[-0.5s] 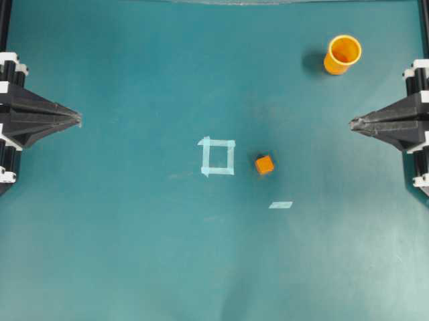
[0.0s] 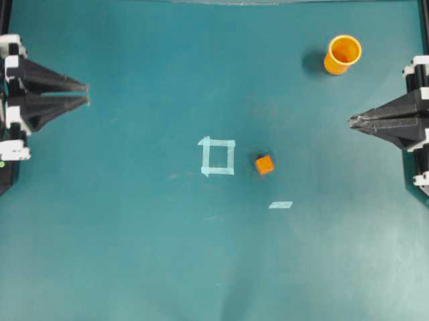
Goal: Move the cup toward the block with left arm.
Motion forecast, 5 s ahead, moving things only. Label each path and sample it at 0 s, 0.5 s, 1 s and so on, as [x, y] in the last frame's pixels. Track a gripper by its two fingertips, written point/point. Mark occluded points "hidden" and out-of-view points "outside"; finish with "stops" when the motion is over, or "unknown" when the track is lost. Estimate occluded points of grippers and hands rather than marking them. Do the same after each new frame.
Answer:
robot's left gripper: [81, 81]/[82, 100] [134, 70]/[137, 87] [226, 41]/[233, 71] [278, 28]/[290, 71] [301, 40]/[315, 81] [328, 49]/[344, 86] [324, 38]/[340, 72] [333, 44]/[350, 77] [334, 37]/[351, 69] [348, 43]/[365, 74] [347, 50]/[360, 76]
robot's right gripper: [359, 130]/[357, 112] [358, 130]/[356, 113] [357, 130]/[355, 112] [358, 128]/[356, 111] [360, 126]/[358, 108] [361, 124]/[360, 106] [362, 124]/[360, 106] [365, 121]/[363, 102] stops

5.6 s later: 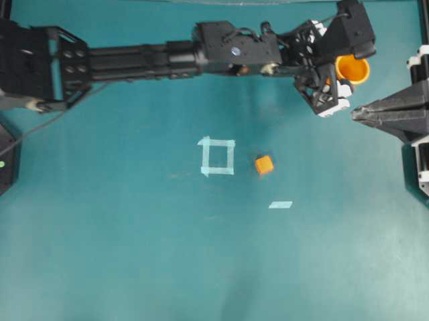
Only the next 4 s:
orange plastic cup: [347, 72] [314, 86] [294, 124] [279, 137] [273, 140] stops
robot's left gripper: [348, 57]/[357, 88] [313, 72]/[321, 106] [293, 112]/[297, 146] [279, 126]/[282, 161] stops

